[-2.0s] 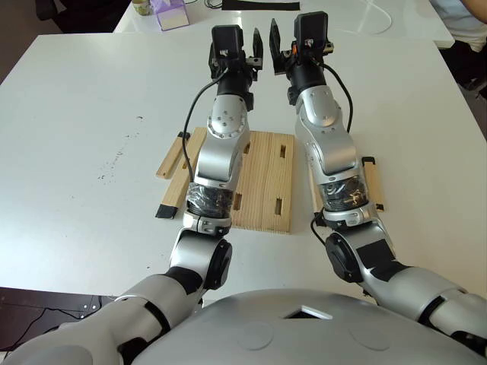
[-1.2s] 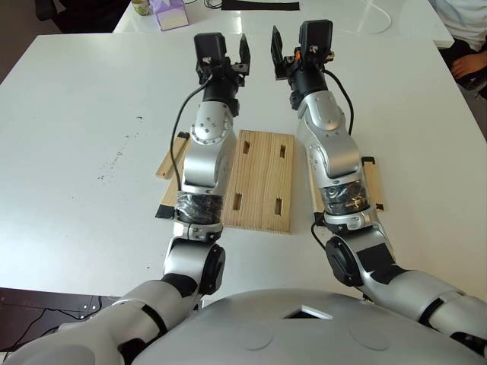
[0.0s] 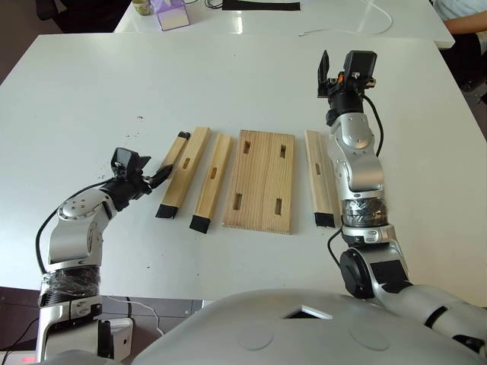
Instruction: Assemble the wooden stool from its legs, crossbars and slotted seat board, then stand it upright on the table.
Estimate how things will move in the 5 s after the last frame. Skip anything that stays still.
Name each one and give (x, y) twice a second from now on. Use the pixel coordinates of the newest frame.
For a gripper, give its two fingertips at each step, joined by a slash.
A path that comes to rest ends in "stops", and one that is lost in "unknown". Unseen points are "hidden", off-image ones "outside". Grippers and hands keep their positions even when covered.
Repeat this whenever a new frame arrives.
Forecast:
short wooden crossbar: (173, 156) (173, 156) (180, 151) (239, 3) (295, 12) (305, 33) (314, 55) (314, 57) (310, 59) (334, 46) (349, 103)
left gripper: (151, 157)/(173, 165) (155, 167)/(173, 173) (165, 163)/(177, 168) (224, 17)/(244, 23) (272, 39)/(290, 49) (277, 66)/(292, 80) (282, 93)/(294, 111) (283, 94)/(295, 112) (279, 87)/(291, 109) (252, 91)/(268, 104) (212, 44)/(238, 39)
right gripper: (326, 49)/(364, 52) (326, 51)/(365, 54) (320, 59)/(358, 59) (298, 11)/(323, 8) (325, 0)/(347, 0) (333, 1)/(341, 0) (340, 2)/(335, 0) (339, 4)/(329, 0) (332, 10)/(326, 5) (354, 17)/(353, 14) (345, 95)/(348, 82)

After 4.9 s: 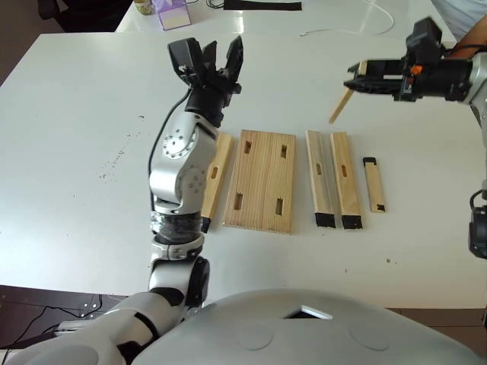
short wooden crossbar: (348, 93) (352, 136) (354, 145) (356, 155) stops
left gripper: (215, 41)/(240, 36) (199, 53)/(228, 49) (194, 53)/(222, 49) (195, 56)/(224, 53) (194, 59)/(224, 55) (192, 61)/(222, 58) (189, 63)/(218, 59) (186, 65)/(215, 60) (186, 65)/(215, 61) (186, 65)/(215, 61) (180, 63)/(210, 58)
right gripper: (343, 84)/(348, 70) (348, 133)/(348, 118) (348, 142)/(348, 129) (351, 152)/(351, 139) (352, 150)/(353, 137) (350, 151)/(353, 137) (346, 158)/(350, 140) (340, 159)/(346, 138) (330, 135)/(339, 113) (320, 111)/(332, 87) (314, 135)/(326, 114)

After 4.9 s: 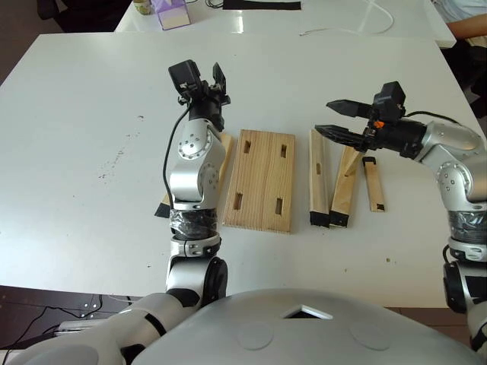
short wooden crossbar: (358, 154) (358, 154) (358, 154) (361, 151) (363, 148) (364, 147) (356, 145) (352, 129) (369, 78) (391, 25) (365, 1)
slotted wooden leg with black tip: (346, 180) (345, 179) (344, 178) (346, 175) (348, 172) (348, 170) (345, 169) (341, 154) (340, 103) (345, 37) (339, 27)
left gripper: (187, 66)/(217, 62) (149, 49)/(181, 41) (122, 35)/(156, 24) (140, 36)/(174, 26) (159, 37)/(192, 28) (171, 37)/(203, 29) (174, 39)/(206, 31) (162, 40)/(194, 31) (184, 27)/(216, 19) (243, 5)/(272, 3) (276, 0)/(296, 0)
right gripper: (314, 126)/(326, 104) (315, 172)/(327, 152) (317, 206)/(331, 189) (326, 192)/(344, 179) (334, 178)/(357, 169) (336, 173)/(359, 169) (333, 179)/(357, 174) (334, 169)/(356, 162) (333, 120)/(351, 116) (336, 58)/(352, 56) (333, 56)/(353, 46)

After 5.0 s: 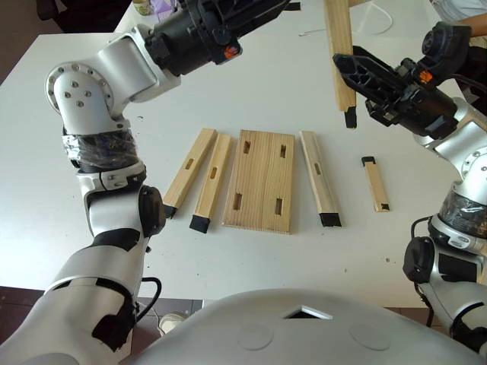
short wooden crossbar: (365, 1) (384, 11) (391, 19) (336, 19) (254, 38) (210, 37) (216, 29) hidden hidden hidden hidden
slotted wooden leg with black tip: (339, 27) (318, 44) (313, 55) (283, 50) (230, 50) (196, 40) (199, 35) (263, 22) (342, 2) hidden hidden
left gripper: (276, 0)/(296, 0) (288, 0)/(304, 0) (297, 0)/(310, 0) (270, 0)/(283, 1) (221, 19)/(236, 23) (191, 22)/(207, 27) (192, 11)/(209, 16) outside outside outside outside
right gripper: (333, 56)/(353, 46) (321, 88)/(339, 73) (317, 104)/(333, 86) (329, 102)/(342, 91) (343, 97)/(356, 93) (345, 93)/(358, 92) (385, 74)/(396, 74) (432, 67)/(442, 69) (455, 76)/(465, 78) (445, 77)/(456, 80) (433, 79)/(445, 82)

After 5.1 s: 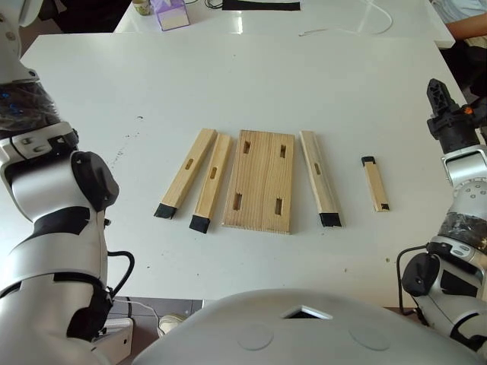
short wooden crossbar: hidden (259, 1) (238, 18) (235, 51) (246, 81) (247, 82) (260, 97) (267, 99) (270, 91) (274, 92) (279, 92)
slotted wooden leg with black tip: hidden (233, 17) (201, 32) (191, 60) (204, 86) (205, 88) (220, 103) (224, 111) (220, 115) (223, 118) (229, 116)
pale wooden leg with black tip: (320, 179) (320, 179) (320, 179) (320, 179) (320, 179) (320, 179) (320, 179) (329, 182) (345, 187) (352, 189) (352, 189)
slotted wooden seat board: (261, 181) (261, 181) (261, 181) (261, 181) (261, 181) (261, 181) (262, 182) (272, 190) (290, 204) (298, 209) (297, 209)
left gripper: outside (203, 0)/(220, 0) (182, 5)/(196, 16) (183, 29)/(195, 48) (200, 61)/(213, 80) (202, 65)/(214, 84) (219, 83)/(229, 103) (221, 93)/(230, 115) (215, 98)/(223, 123) (218, 102)/(225, 127) (225, 100)/(231, 123)
right gripper: (431, 79)/(442, 82) (414, 81)/(425, 84) (399, 68)/(410, 70) (385, 60)/(396, 62) (372, 63)/(382, 63) (362, 66)/(372, 67) (358, 67)/(369, 68) (355, 84)/(365, 76) (351, 112)/(360, 90) (336, 151)/(336, 124) (322, 177)/(317, 151)

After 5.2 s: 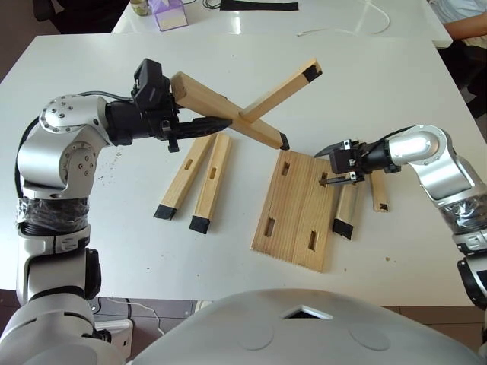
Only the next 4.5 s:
short wooden crossbar: (281, 91) (278, 100) (268, 121) (273, 119) (278, 121) (283, 123) (301, 133) (305, 134) (304, 128) (318, 126)
slotted wooden leg with black tip: (231, 114) (229, 119) (223, 133) (228, 127) (234, 128) (239, 128) (257, 125) (263, 123) (262, 122) (277, 121)
slotted wooden seat board: (297, 209) (291, 207) (291, 206) (291, 205) (292, 205) (294, 205) (290, 205) (288, 204) (295, 200) (304, 194)
left gripper: (227, 98)/(233, 121) (226, 104)/(231, 126) (220, 117)/(223, 138) (225, 111)/(227, 133) (231, 112)/(233, 132) (234, 112)/(237, 132) (255, 112)/(255, 130) (261, 110)/(260, 128) (259, 109)/(260, 126) (278, 108)/(280, 125)
right gripper: (319, 182)/(314, 157) (304, 162)/(306, 139) (311, 124)/(326, 105) (316, 121)/(334, 104) (316, 128)/(335, 113) (316, 137)/(335, 124) (318, 152)/(341, 145) (302, 167)/(323, 158) (283, 173)/(299, 154) (285, 165)/(302, 146)

